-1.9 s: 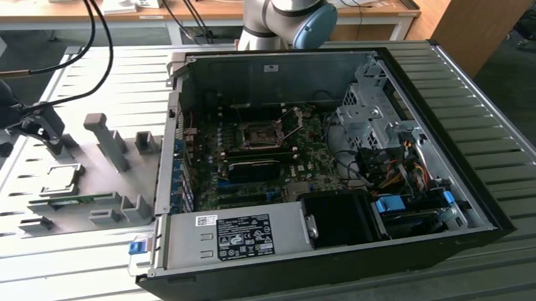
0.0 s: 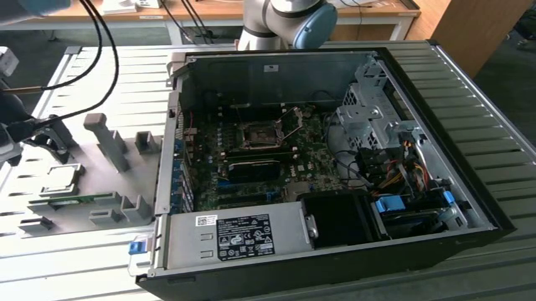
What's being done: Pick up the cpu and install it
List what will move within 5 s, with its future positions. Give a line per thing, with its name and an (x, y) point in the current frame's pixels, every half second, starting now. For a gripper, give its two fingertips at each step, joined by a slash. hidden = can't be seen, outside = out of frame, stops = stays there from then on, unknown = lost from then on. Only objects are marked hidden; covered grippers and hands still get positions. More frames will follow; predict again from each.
gripper: (70, 172)/(28, 176) (72, 175)/(31, 178) (74, 176)/(33, 180) (76, 178)/(35, 182) (78, 181)/(38, 184) (80, 182)/(39, 187) (82, 184)/(42, 189) (83, 185)/(44, 190) (82, 186)/(47, 191) (83, 187)/(48, 192) (80, 189)/(53, 193)

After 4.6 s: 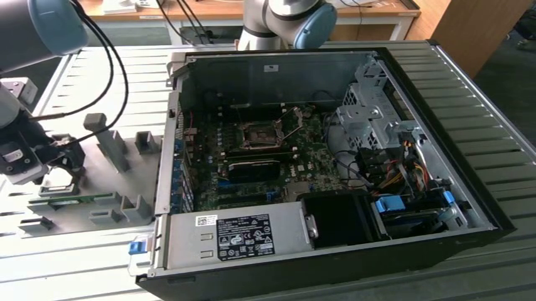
square silver CPU chip: (60, 179) (59, 179) (59, 179) (59, 179) (58, 178) (58, 178) (58, 178) (56, 176) (54, 174) (50, 171) (49, 170)
gripper: (83, 188)/(48, 192) (80, 189)/(53, 193) (80, 189)/(53, 193) (80, 189)/(52, 193) (79, 189)/(51, 192) (79, 189)/(51, 192) (78, 189)/(53, 192) (77, 188)/(51, 191) (74, 185)/(48, 189) stops

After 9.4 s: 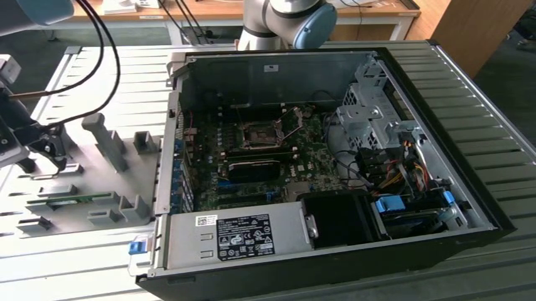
square silver CPU chip: (44, 166) (43, 165) (42, 164) (41, 163) (40, 162) (39, 162) (38, 161) (37, 160) stops
gripper: (67, 178)/(40, 181) (65, 177)/(39, 180) (65, 176)/(37, 179) (64, 175)/(36, 178) (63, 174)/(35, 178) (62, 173)/(35, 177) (61, 173)/(34, 176) (61, 172)/(33, 176) stops

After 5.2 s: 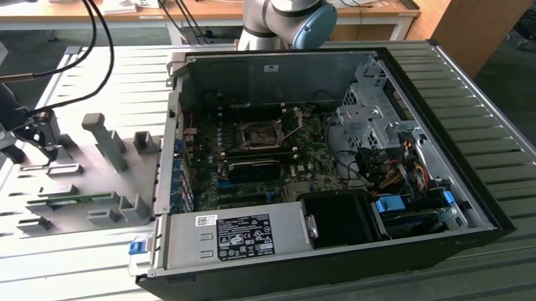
square silver CPU chip: (34, 157) (33, 156) (32, 155) (31, 154) (30, 153) (29, 152) (28, 150) (26, 149) (25, 148) stops
gripper: (58, 169)/(30, 173) (57, 168)/(29, 172) (56, 167)/(27, 171) (55, 166)/(26, 170) (54, 165)/(25, 169) (53, 164)/(24, 168) (52, 163)/(22, 167) (51, 162)/(21, 166) (50, 161)/(20, 165) stops

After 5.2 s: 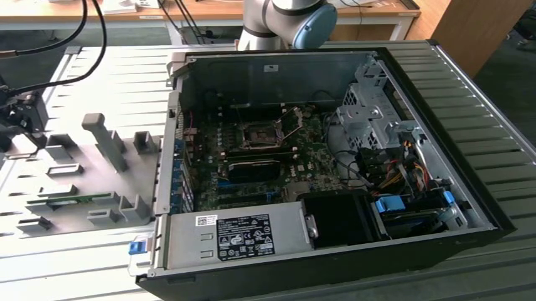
square silver CPU chip: (22, 145) (20, 144) (19, 142) (17, 141) (15, 139) (13, 137) (10, 134) (8, 131) (5, 129) (4, 127) (3, 126)
gripper: (47, 158)/(17, 162) (45, 157)/(15, 161) (44, 156)/(14, 159) (43, 155)/(12, 158) (41, 153)/(10, 156) (39, 151)/(8, 154) (36, 148)/(5, 152) (33, 145)/(1, 149) (32, 144)/outside (30, 142)/outside (29, 141)/outside

